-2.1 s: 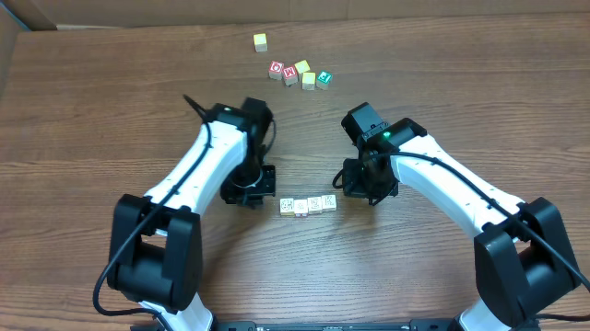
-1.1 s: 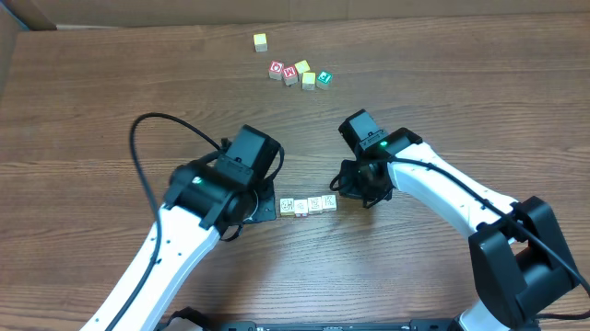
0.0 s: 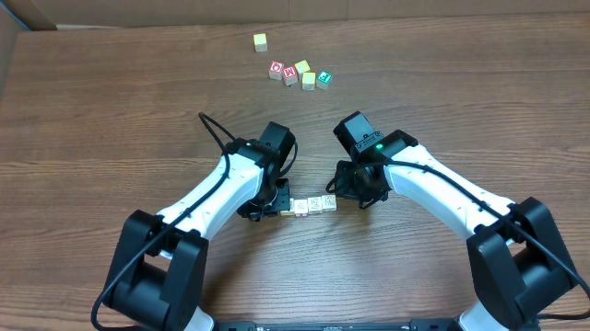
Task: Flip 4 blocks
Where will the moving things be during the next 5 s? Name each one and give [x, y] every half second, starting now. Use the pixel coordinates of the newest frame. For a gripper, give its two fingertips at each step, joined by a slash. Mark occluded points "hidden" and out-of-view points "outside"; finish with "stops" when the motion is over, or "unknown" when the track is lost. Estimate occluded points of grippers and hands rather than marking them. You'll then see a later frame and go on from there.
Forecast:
white block with yellow side: [287, 207] [287, 207] [286, 207] [284, 207] [283, 207] [284, 205] [284, 203] [285, 198] [286, 195] stops
white block with red side: [301, 208] [301, 208] [299, 208] [297, 208] [296, 207] [296, 206] [297, 203] [298, 200] [299, 196] [300, 192] [302, 191]
white picture block: [314, 205] [314, 205] [313, 205] [311, 205] [310, 205] [310, 204] [311, 203] [312, 200] [313, 194] [315, 188] [316, 187]
robot's left gripper: [268, 212]/[268, 212] [270, 210]/[270, 210] [269, 209]/[269, 209] [270, 211]/[270, 211] [270, 210]/[270, 210] [270, 207]/[270, 207] [271, 204]/[271, 204] [272, 196]/[272, 196] stops
robot's right gripper: [348, 193]/[349, 193] [342, 205]/[343, 205] [341, 205]/[342, 205] [341, 205]/[342, 205] [333, 204]/[333, 204] [333, 206]/[335, 206] [334, 205]/[335, 205] [334, 206]/[334, 206] [330, 213]/[330, 213] [330, 213]/[330, 213] [332, 220]/[332, 220]

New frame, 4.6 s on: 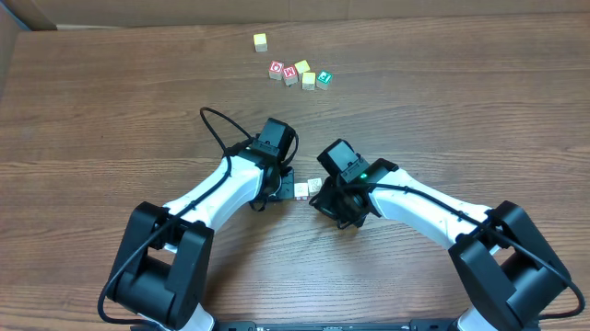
robot's left gripper: [276, 192]/[276, 192] [269, 188]/[269, 188] [218, 179]/[245, 170] [209, 182]/[247, 170] [209, 182]/[247, 170] [210, 182]/[248, 170] [229, 177]/[236, 175] [236, 179]/[236, 179] [236, 178]/[236, 178] [244, 179]/[244, 179] [248, 173]/[248, 173]
robot's right gripper: [327, 212]/[327, 212] [333, 213]/[333, 213] [327, 189]/[351, 197] [332, 192]/[346, 197] [336, 190]/[348, 193] [330, 190]/[345, 192] [360, 177]/[367, 180] [350, 181]/[354, 182] [337, 184]/[341, 186] [338, 182]/[344, 183] [325, 145]/[329, 145]

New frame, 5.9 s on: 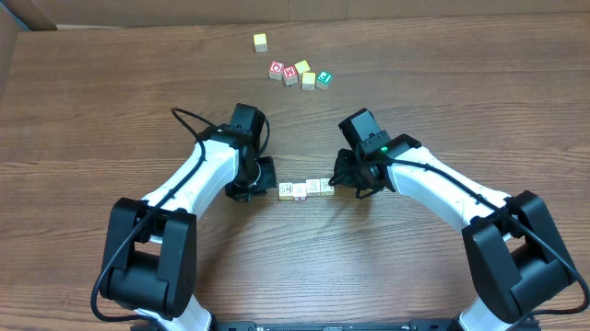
white picture block: [313, 188] [313, 188] [313, 188] [313, 188] [313, 188] [313, 188] [312, 188] [311, 188] [310, 189] [307, 191] [303, 194]
robot's left gripper: [264, 190]/[264, 190] [269, 193]/[269, 193] [270, 191]/[270, 191] [270, 191]/[270, 191] [271, 195]/[271, 195] [272, 195]/[272, 195] [272, 193]/[272, 193] [273, 191]/[273, 191] [272, 191]/[272, 191] [270, 184]/[270, 184] [270, 176]/[270, 176]
robot's right gripper: [346, 176]/[346, 176] [340, 181]/[340, 181] [339, 185]/[339, 185] [339, 185]/[339, 185] [339, 185]/[339, 185] [338, 185]/[338, 185] [336, 188]/[336, 188] [334, 191]/[334, 191] [333, 192]/[333, 192] [328, 199]/[328, 199] [319, 214]/[319, 214]

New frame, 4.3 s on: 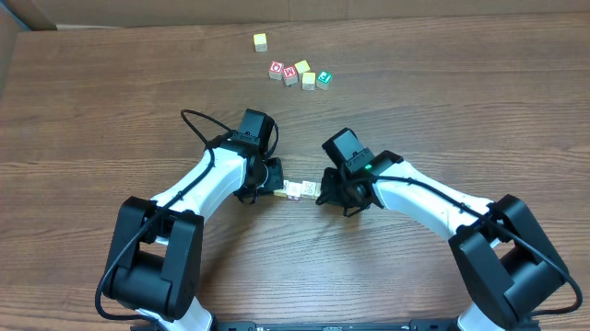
white block with yellow side: [281, 188] [281, 183] [283, 179] [284, 176] stops
white picture block: [309, 189] [305, 193] [303, 195] [302, 195] [297, 200] hidden hidden hidden [293, 206] hidden [293, 202]
white picture block: [322, 191] hidden hidden hidden hidden hidden hidden hidden [291, 220] stops
robot's left gripper: [270, 187]/[270, 187] [269, 179]/[269, 179] [271, 174]/[271, 174] [273, 170]/[273, 170] [277, 169]/[277, 169] [279, 167]/[279, 167] [281, 168]/[281, 168] [259, 145]/[259, 145] [242, 156]/[242, 156] [241, 157]/[242, 157] [239, 165]/[239, 165]
robot's right gripper: [330, 196]/[330, 196] [323, 208]/[323, 208] [316, 217]/[316, 217] [314, 217]/[314, 217] [304, 228]/[304, 228] [293, 229]/[293, 229] [287, 231]/[287, 231] [293, 219]/[293, 219] [296, 237]/[296, 237] [298, 234]/[298, 234] [302, 230]/[302, 230]

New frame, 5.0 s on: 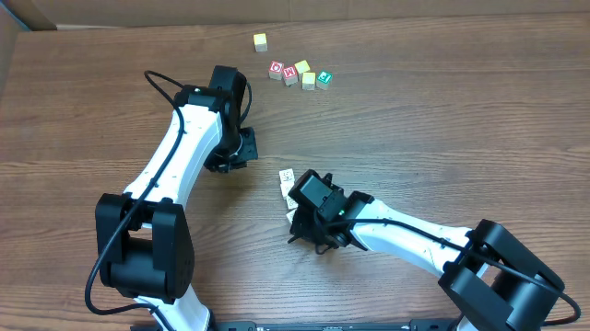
robot's left gripper: [239, 165]/[239, 165] [242, 181]/[243, 181] stops
robot's right gripper: [302, 230]/[302, 230] [319, 188]/[319, 188] [311, 193]/[311, 193] [301, 198]/[301, 198] [314, 201]/[314, 201] [304, 239]/[304, 239] [298, 229]/[298, 229] [294, 229]/[294, 229] [291, 227]/[291, 227] [287, 223]/[287, 223] [281, 221]/[282, 221]

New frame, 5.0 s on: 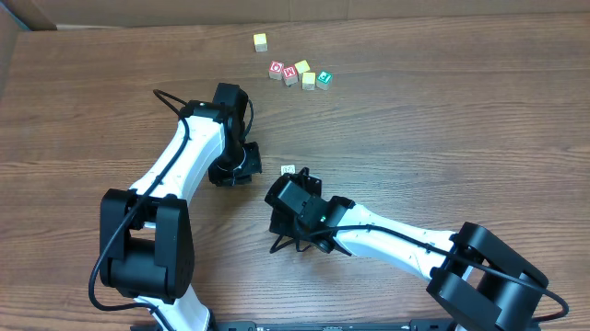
robot's right gripper: [281, 221]/[282, 221] [299, 194]/[299, 194] [314, 191]/[314, 191] [301, 199]/[301, 199] [298, 198]/[298, 198] [304, 195]/[304, 195] [302, 198]/[302, 198] [300, 197]/[300, 197] [301, 197]/[301, 197] [298, 198]/[298, 198] [315, 193]/[317, 193]

